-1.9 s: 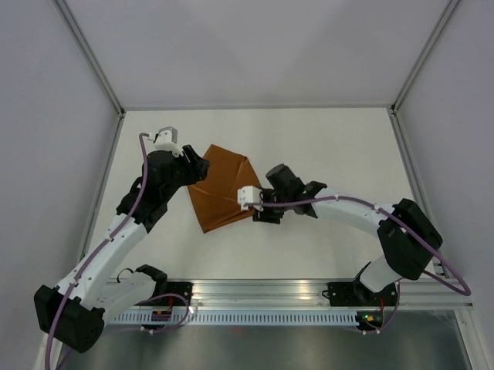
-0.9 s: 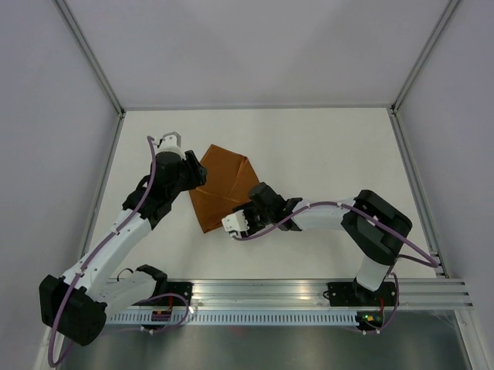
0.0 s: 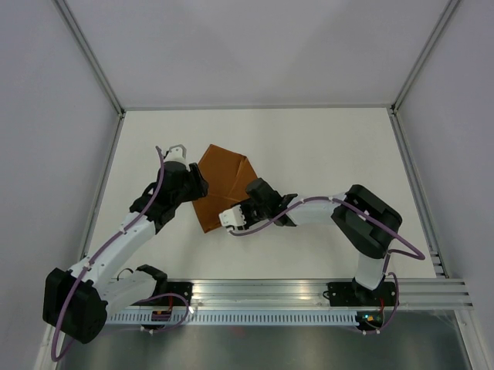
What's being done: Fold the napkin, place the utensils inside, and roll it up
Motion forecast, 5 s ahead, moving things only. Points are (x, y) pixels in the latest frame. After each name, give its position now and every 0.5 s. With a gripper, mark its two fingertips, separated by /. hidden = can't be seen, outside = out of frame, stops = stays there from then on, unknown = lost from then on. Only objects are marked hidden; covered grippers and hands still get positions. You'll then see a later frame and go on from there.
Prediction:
brown cloth napkin: (225, 189) (224, 188) (222, 187) (222, 186) (222, 185) (223, 185) (224, 184) (230, 183) (244, 181) (251, 181) (255, 182)
robot's left gripper: (195, 186)/(207, 183) (198, 194)/(209, 192) (197, 196)/(209, 194) (202, 198)/(213, 197) (203, 203)/(213, 203) (203, 202)/(214, 204) (218, 210)/(228, 213) (226, 210)/(239, 214) (237, 198)/(252, 204) (245, 196)/(261, 201) (244, 201)/(259, 207)
robot's right gripper: (242, 215)/(240, 206) (241, 212)/(239, 207) (241, 211)/(240, 209) (240, 209)/(240, 209) (239, 209)/(239, 209) (241, 209)/(241, 209) (243, 208)/(243, 208) (250, 205)/(250, 205) (265, 203)/(265, 203) (273, 203)/(273, 203) (277, 206)/(277, 206)

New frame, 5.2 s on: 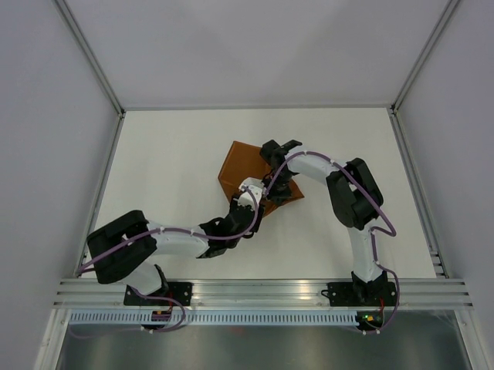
brown cloth napkin: (255, 182) (256, 182) (257, 183) (259, 184) (262, 187) (266, 189) (266, 190) (269, 191) (275, 191) stops
robot's left gripper: (247, 206)/(261, 212) (260, 219)/(272, 232) (262, 210)/(272, 225) (263, 204)/(271, 219) (267, 206)/(272, 218) (276, 214)/(277, 216) (278, 215)/(279, 216) (280, 216)/(281, 218) stops
robot's right gripper: (277, 206)/(277, 206) (275, 208)/(275, 207) (273, 209)/(273, 208) (274, 209)/(274, 209) (279, 215)/(279, 215) (281, 217)/(281, 217) (285, 219)/(284, 212) (287, 195)/(288, 184) (298, 204)/(299, 190) (288, 225)/(287, 208) (283, 223)/(282, 207)

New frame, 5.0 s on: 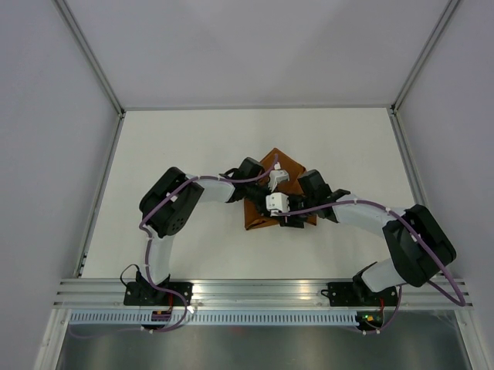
brown cloth napkin: (277, 192) (277, 192) (276, 191) (274, 189) (280, 189) (286, 190) (292, 192) (294, 193) (296, 193) stops
robot's left gripper: (281, 219)/(281, 219) (281, 219)/(281, 219) (278, 219)/(278, 219) (277, 214)/(279, 216) (267, 202)/(271, 204) (267, 198)/(272, 203) (279, 200)/(283, 209) (283, 211)/(286, 225) (287, 209)/(287, 222) (291, 218)/(291, 221) (295, 219)/(295, 222)
robot's right gripper: (283, 223)/(282, 207) (282, 224)/(281, 212) (279, 221)/(279, 216) (281, 217)/(281, 213) (283, 215)/(283, 214) (286, 217)/(286, 216) (289, 220)/(289, 219) (290, 220)/(290, 220) (291, 221)/(291, 221) (294, 220)/(294, 220) (296, 209)/(299, 205)

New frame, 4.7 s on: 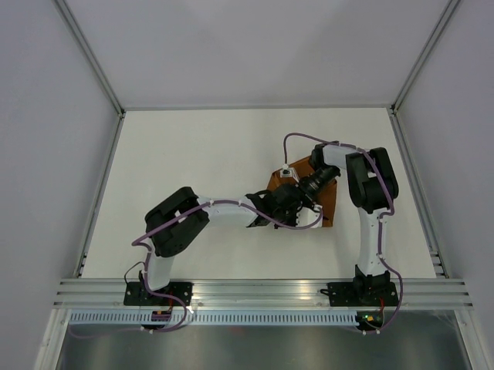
brown cloth napkin: (301, 194) (299, 193) (300, 194) (298, 197) (293, 200) (288, 203) (285, 203) (281, 199) (282, 193) stops
robot's left gripper: (293, 219)/(293, 222) (298, 219)/(298, 222) (302, 223)/(303, 225) (300, 223)/(301, 224) (295, 226)/(296, 226) (293, 229)/(294, 229) (291, 228)/(292, 229) (287, 225)/(288, 225) (280, 213)/(283, 215) (261, 188)/(264, 190) (264, 186)/(269, 190)
robot's right gripper: (295, 220)/(296, 218) (298, 197)/(302, 192) (324, 172)/(330, 168) (327, 193)/(332, 185) (306, 225)/(308, 210) (300, 231)/(300, 216) (297, 227)/(297, 222) (292, 224)/(292, 222) (289, 219)/(289, 218) stops

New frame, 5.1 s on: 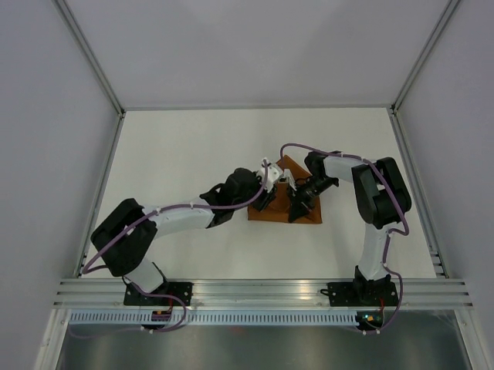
robot's left gripper: (269, 189)/(274, 195) (286, 212)/(289, 224) (284, 214)/(286, 227) (289, 222)/(289, 226) (291, 223)/(291, 227) (292, 227)/(292, 229) (294, 227)/(294, 229) (294, 229)/(294, 231) (299, 227)/(299, 229) (294, 226)/(294, 227) (289, 225)/(289, 226)
robot's right gripper: (289, 221)/(289, 220) (290, 224)/(290, 223) (290, 225)/(290, 224) (290, 225)/(290, 224) (293, 226)/(293, 225) (293, 227)/(294, 224) (297, 221)/(300, 213) (297, 212)/(301, 199) (302, 207)/(308, 194) (305, 177)/(314, 166) (311, 188)/(317, 174)

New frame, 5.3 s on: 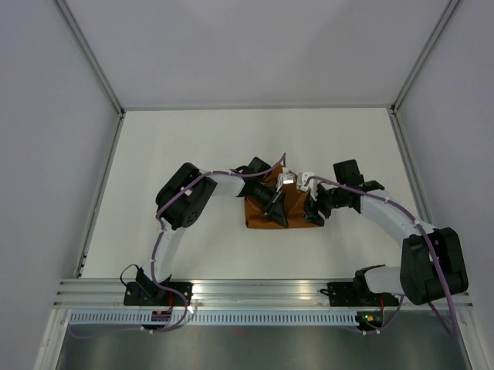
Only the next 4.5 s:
brown cloth napkin: (282, 200) (278, 200) (277, 202) (276, 203) stops
robot's left gripper: (286, 225)/(286, 226) (284, 226)/(285, 227) (283, 228)/(284, 228) (283, 228)/(283, 229) (282, 229)/(283, 229) (282, 219)/(284, 221) (264, 194)/(268, 197) (245, 172)/(251, 175) (256, 188)/(262, 193) (271, 216)/(276, 225)
robot's right gripper: (301, 220)/(304, 203) (292, 234)/(292, 215) (288, 234)/(288, 218) (287, 231)/(287, 219) (287, 228)/(287, 223) (287, 229)/(286, 223) (284, 230)/(284, 224) (285, 226)/(284, 222) stops

